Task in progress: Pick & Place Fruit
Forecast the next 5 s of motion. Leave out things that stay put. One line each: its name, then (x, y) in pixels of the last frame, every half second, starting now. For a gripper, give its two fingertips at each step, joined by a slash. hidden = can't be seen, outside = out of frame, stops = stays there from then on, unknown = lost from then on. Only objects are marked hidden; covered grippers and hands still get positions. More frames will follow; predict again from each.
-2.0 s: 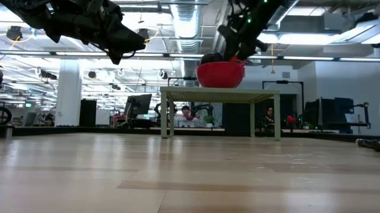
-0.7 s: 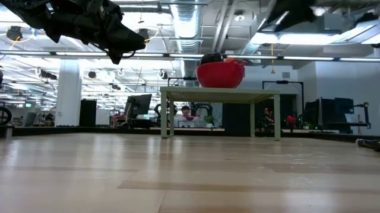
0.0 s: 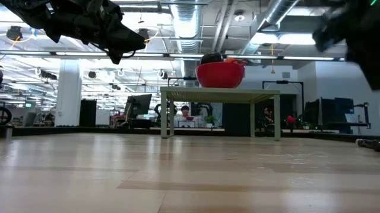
black utensil: (373, 144) (373, 144) (373, 144) (362, 120) (350, 95) (281, 89) (256, 82) (247, 87) (244, 89) stops
robot's right gripper: outside/(378, 89) (348, 118)/outside (360, 150)/outside (363, 153)/(376, 154) (336, 120)/(348, 121) (269, 64)/(278, 67) (256, 70)/(263, 73) (246, 87)/(252, 90) (239, 89)/(247, 93) (250, 70)/(264, 77) (299, 50)/(305, 53)

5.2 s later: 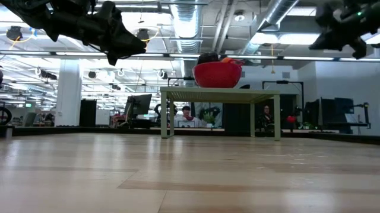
robot's left gripper: (145, 51)/(146, 46) (147, 47)/(147, 43) (147, 46)/(148, 41) (133, 47)/(133, 47) (117, 50)/(117, 50) (117, 48)/(117, 48) (103, 55)/(102, 54) (99, 51)/(99, 51) (101, 63)/(101, 63) (102, 70)/(102, 70) (103, 70)/(102, 70)
robot's right gripper: (310, 47)/(311, 47) (299, 30)/(299, 30) (321, 27)/(321, 27) (314, 36)/(314, 36) (308, 43)/(308, 43) (308, 43)/(308, 44) (308, 44)/(308, 44) (308, 44)/(308, 44) (308, 44)/(308, 44) (307, 47)/(307, 47) (314, 41)/(314, 41)

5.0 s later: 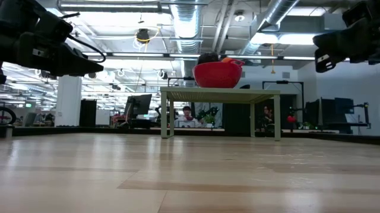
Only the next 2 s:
robot's left gripper: (103, 70)/(102, 70) (103, 70)/(103, 70) (102, 67)/(102, 67) (74, 46)/(74, 46) (101, 37)/(100, 37)

